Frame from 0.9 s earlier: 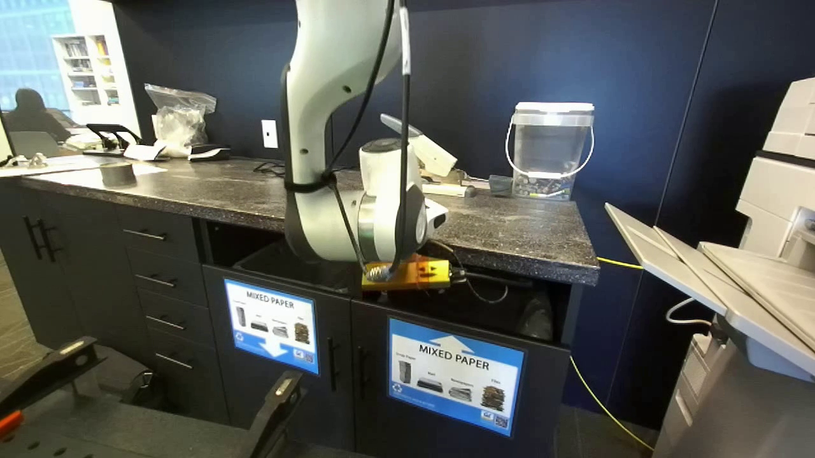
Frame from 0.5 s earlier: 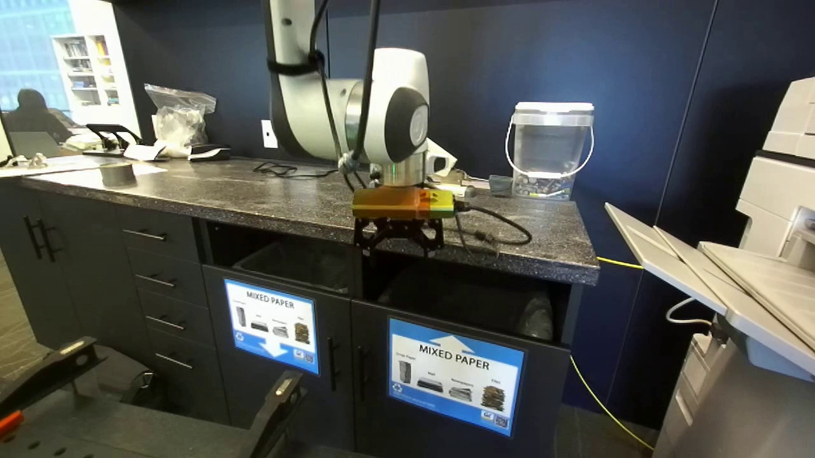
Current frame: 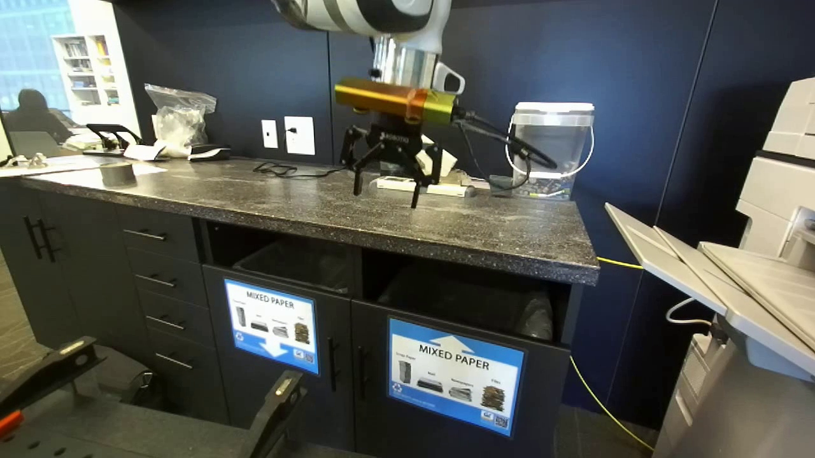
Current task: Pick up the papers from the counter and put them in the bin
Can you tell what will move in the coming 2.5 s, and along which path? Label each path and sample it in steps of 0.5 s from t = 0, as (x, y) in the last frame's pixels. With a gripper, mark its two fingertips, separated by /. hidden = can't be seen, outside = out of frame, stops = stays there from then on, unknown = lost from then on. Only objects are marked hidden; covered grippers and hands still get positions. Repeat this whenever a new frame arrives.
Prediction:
gripper: (413, 205)/(361, 195) (393, 98)/(332, 83) (341, 42)/(273, 20) (327, 52)/(245, 40) outside/(231, 3) unknown

